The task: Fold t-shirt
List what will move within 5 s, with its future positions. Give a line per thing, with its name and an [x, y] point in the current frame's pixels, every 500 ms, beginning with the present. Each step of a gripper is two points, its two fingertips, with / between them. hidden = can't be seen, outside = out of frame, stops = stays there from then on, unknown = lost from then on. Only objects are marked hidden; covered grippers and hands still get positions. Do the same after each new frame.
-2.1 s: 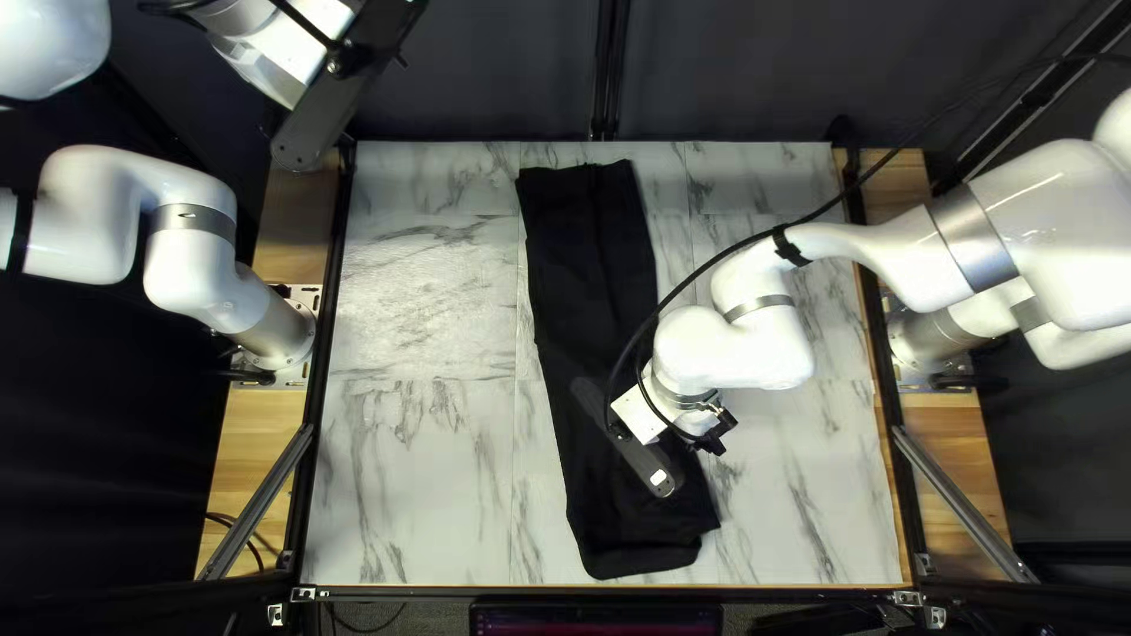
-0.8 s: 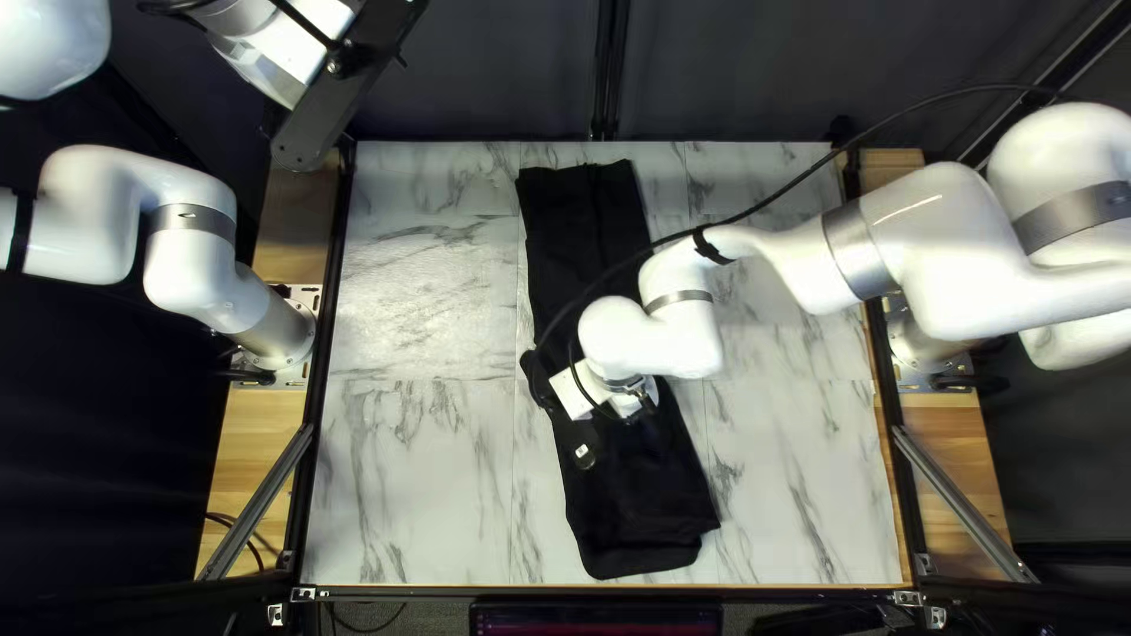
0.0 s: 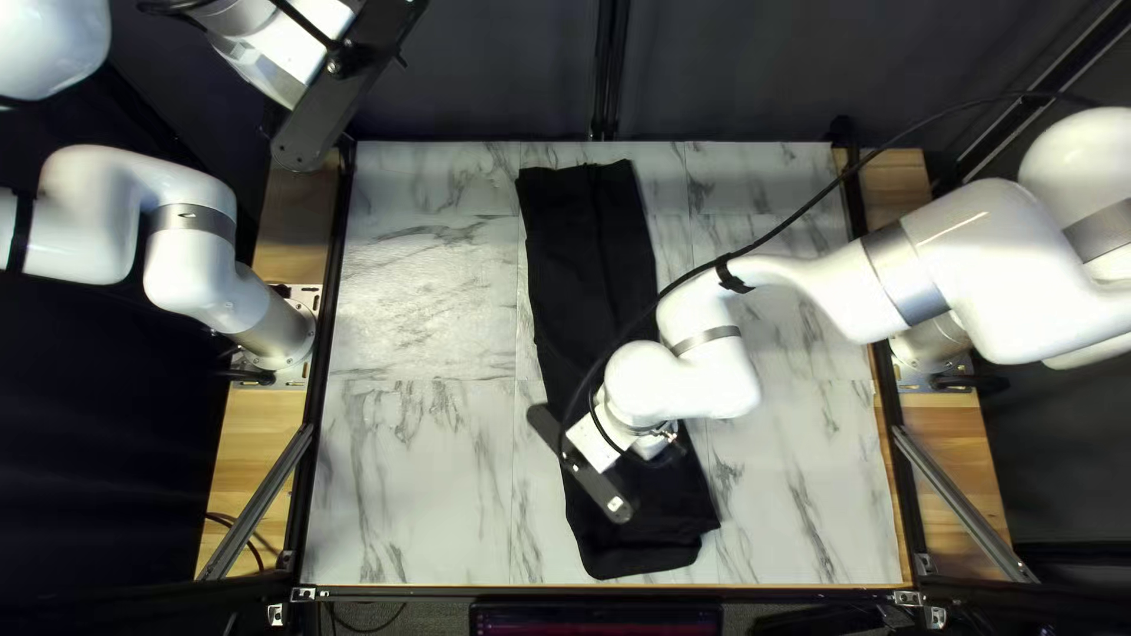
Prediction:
right gripper: [617, 436]/[611, 429] [629, 424]/[630, 417] [616, 422]/[619, 416] [602, 421]/[607, 415] [602, 415]/[608, 410] stops

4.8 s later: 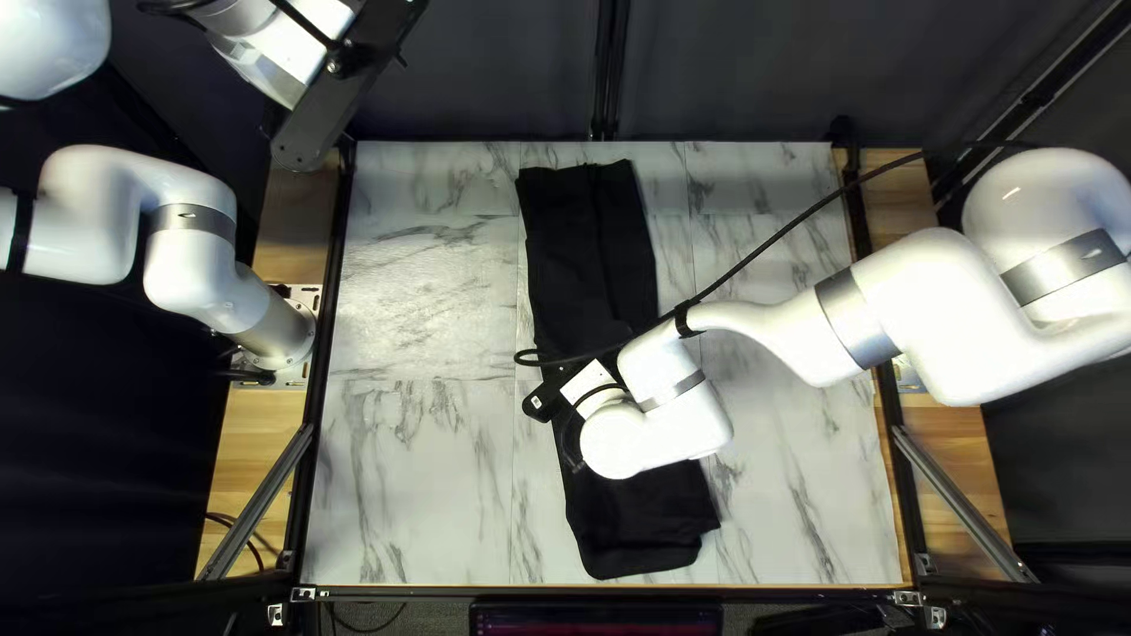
right gripper: [601, 406]/[606, 401] [601, 407]/[606, 401] [598, 409]/[604, 404] [594, 406]/[600, 401] [591, 409]/[597, 404] [597, 427]/[602, 422] [602, 463]/[607, 457] [598, 461]/[604, 456] [594, 463]/[599, 457] [582, 471]/[587, 466] [569, 473]/[574, 468]

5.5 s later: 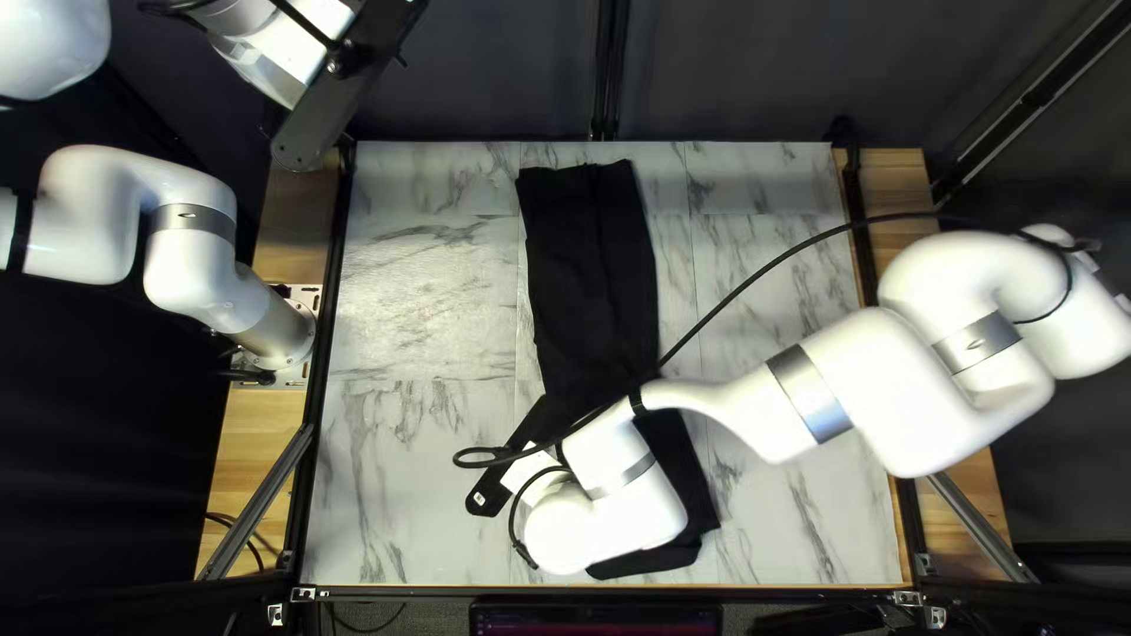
right gripper: [555, 475]/[560, 470] [569, 441]/[574, 435] [567, 412]/[573, 406] [565, 394]/[571, 388] [563, 390]/[568, 385] [557, 390]/[563, 385] [567, 383]/[572, 378] [558, 389]/[564, 384] [555, 390]/[560, 385] [572, 370]/[579, 362] [613, 328]/[627, 311]

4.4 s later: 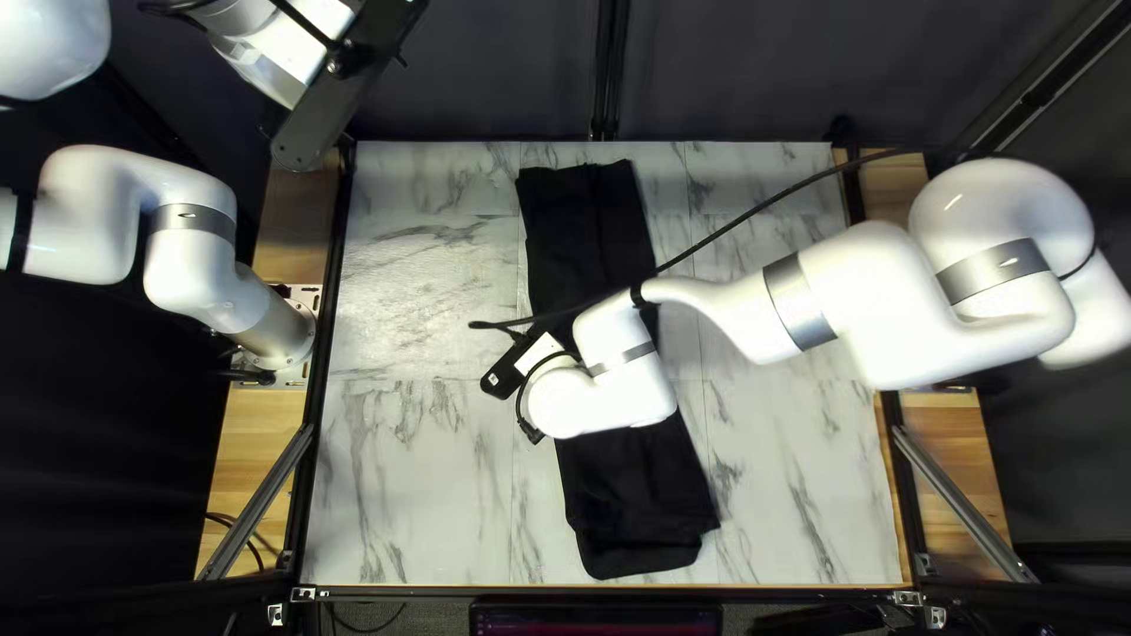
right gripper: [560, 382]/[565, 376] [602, 340]/[614, 326] [627, 311]/[645, 278] [635, 293]/[655, 251] [623, 256]/[641, 216] [615, 223]/[628, 186] [617, 210]/[627, 175] [618, 206]/[626, 172] [618, 201]/[626, 169] [619, 195]/[624, 165] [611, 192]/[615, 162]

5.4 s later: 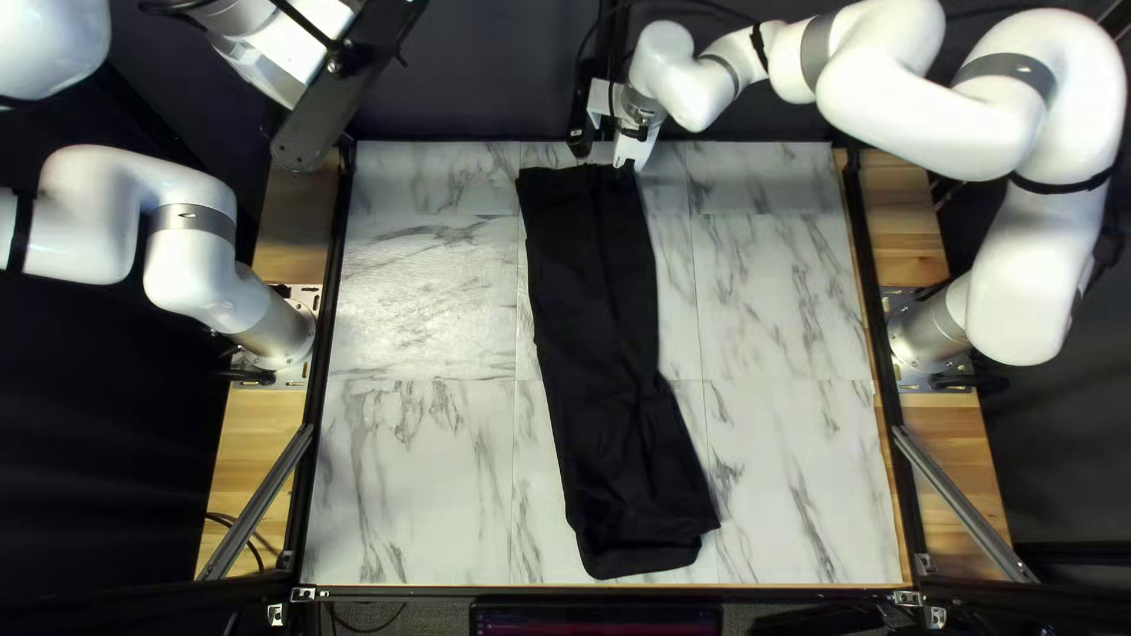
left gripper: [286, 138]/[353, 102] [286, 138]/[353, 102] [286, 138]/[353, 102] [286, 138]/[353, 102] [286, 138]/[353, 102] [286, 138]/[353, 102] [286, 138]/[353, 102] [286, 138]/[353, 102] [286, 138]/[353, 102] [319, 149]/[383, 115] [382, 171]/[441, 139]
right gripper: [611, 187]/[613, 161] [611, 181]/[612, 167] [610, 178]/[610, 172] [608, 182]/[608, 177] [609, 208]/[609, 202] [621, 249]/[621, 244] [625, 269]/[627, 241] [659, 216]/[654, 178] [741, 189]/[733, 140] [781, 177]/[772, 122] [781, 177]/[772, 122]

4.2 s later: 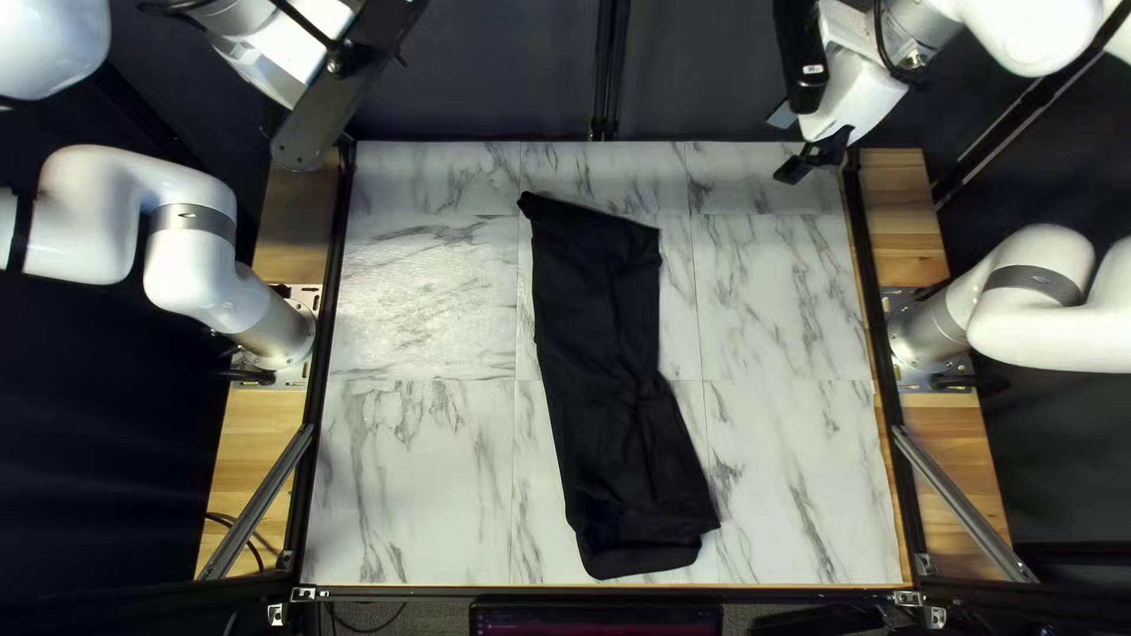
left gripper: [286, 138]/[353, 102] [349, 160]/[411, 126] [413, 182]/[468, 150] [468, 205]/[518, 175] [493, 231]/[539, 203] [501, 234]/[545, 208] [508, 237]/[551, 212] [516, 240]/[556, 217] [519, 238]/[558, 216] [523, 235]/[560, 214] [538, 228]/[549, 220]

